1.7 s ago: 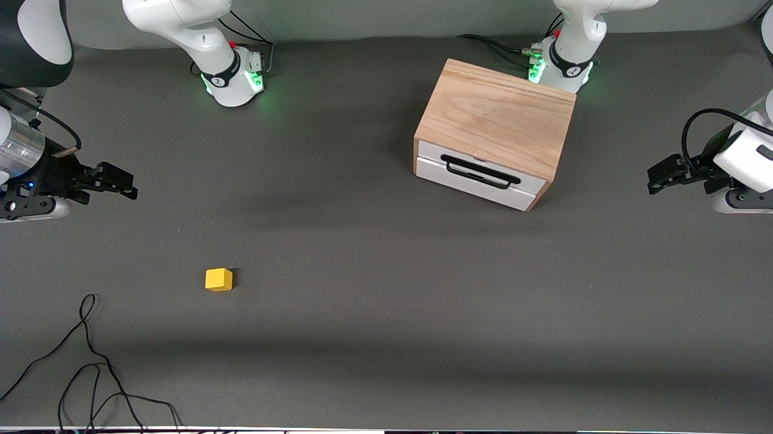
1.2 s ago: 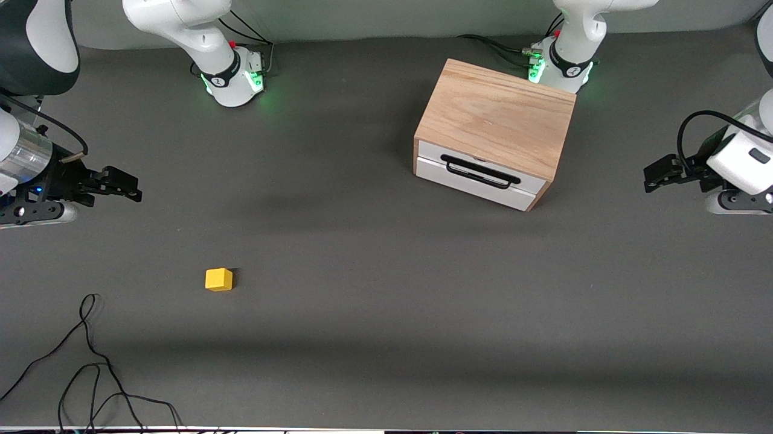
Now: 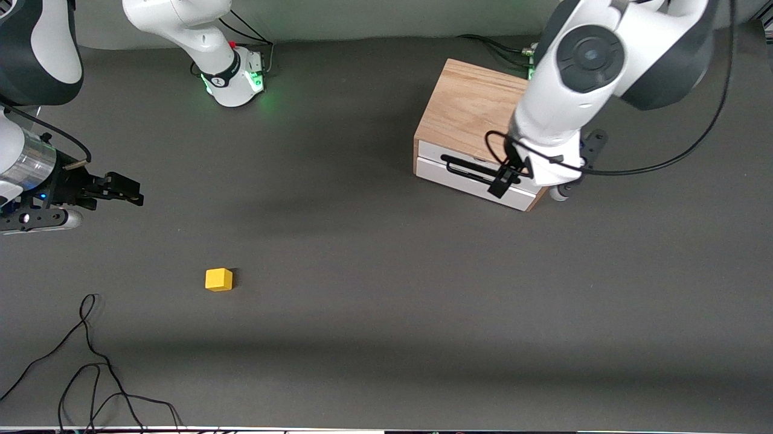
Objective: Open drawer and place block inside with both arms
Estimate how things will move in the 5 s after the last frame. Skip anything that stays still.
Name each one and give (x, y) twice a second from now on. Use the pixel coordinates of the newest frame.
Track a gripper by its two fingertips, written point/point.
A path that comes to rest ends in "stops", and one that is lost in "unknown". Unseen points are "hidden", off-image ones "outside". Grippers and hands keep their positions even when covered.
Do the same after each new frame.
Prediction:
white-fronted wooden drawer: (488, 137) (488, 137) (488, 137) (488, 137) (488, 137) (488, 137) (488, 137) (487, 141) (485, 150) (481, 160) (478, 172)
robot's left gripper: (498, 189)/(522, 154) (480, 190)/(496, 152) (478, 191)/(491, 153) (470, 210)/(482, 175) (471, 209)/(483, 176) (470, 207)/(481, 174) (466, 207)/(477, 176) (467, 213)/(478, 181) (463, 226)/(474, 194) (459, 237)/(471, 205) (454, 253)/(466, 221)
robot's right gripper: (97, 205)/(140, 201) (94, 205)/(137, 201) (92, 205)/(135, 201) (96, 208)/(139, 205) (104, 221)/(146, 219) (109, 224)/(150, 222) (113, 227)/(154, 224) (116, 231)/(157, 228) (110, 231)/(151, 228) (110, 231)/(151, 229) (111, 239)/(153, 236)

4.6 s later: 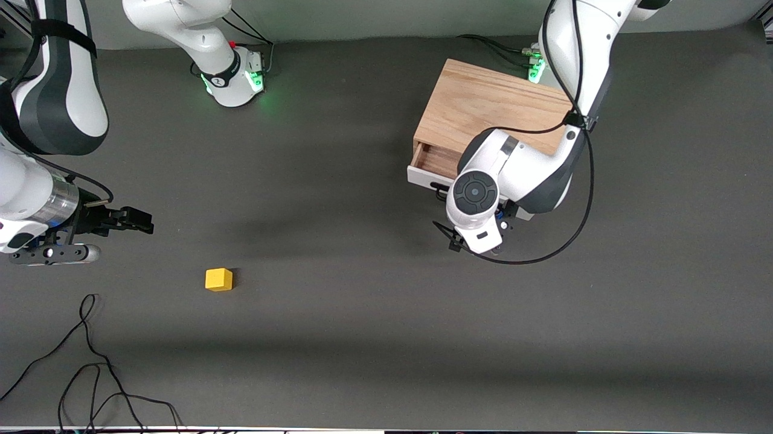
yellow block: (219, 280) (219, 280) (219, 280) (219, 280) (219, 280) (219, 280) (219, 280) (220, 274) (223, 264) (226, 253) (277, 219)
white-fronted wooden drawer: (481, 162) (477, 175) (475, 183) (472, 192) (470, 200) stops
robot's left gripper: (458, 240)/(469, 207) (454, 256)/(465, 223) (448, 274)/(459, 242) (445, 283)/(456, 251) (457, 301)/(473, 267) (536, 271)/(566, 240) (645, 224)/(687, 204) (663, 202)/(709, 190) (654, 196)/(702, 188) (659, 192)/(709, 187) (659, 189)/(709, 186)
robot's right gripper: (109, 232)/(150, 230) (113, 240)/(154, 237) (114, 240)/(155, 238) (112, 241)/(154, 238) (113, 241)/(154, 238) (134, 268)/(174, 264) (184, 287)/(218, 283) (201, 283)/(231, 280) (207, 284)/(226, 282) (188, 271)/(210, 270) (259, 221)/(281, 225)

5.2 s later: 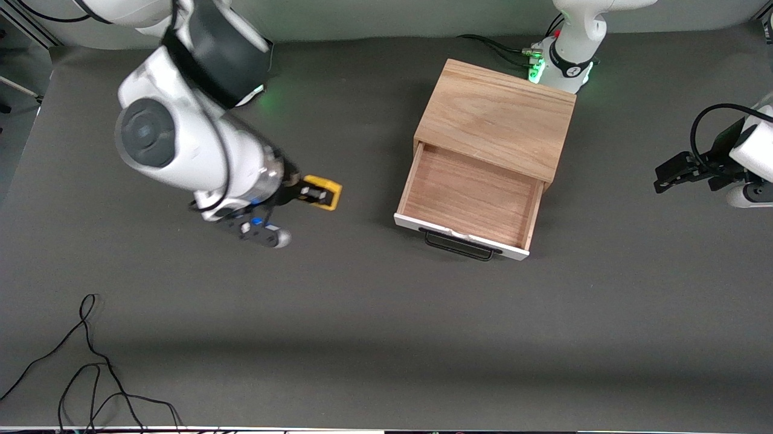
yellow block: (321, 193) (405, 189) (448, 189) (448, 193) stops
robot's right gripper: (304, 194)/(326, 201) (395, 189)/(418, 192) (433, 193)/(455, 194) (434, 194)/(454, 196) (434, 188)/(461, 192) (433, 189)/(470, 193) (362, 214)/(403, 220) (236, 219)/(278, 225) (161, 200)/(203, 200) (115, 197)/(156, 198) (98, 195)/(141, 194)

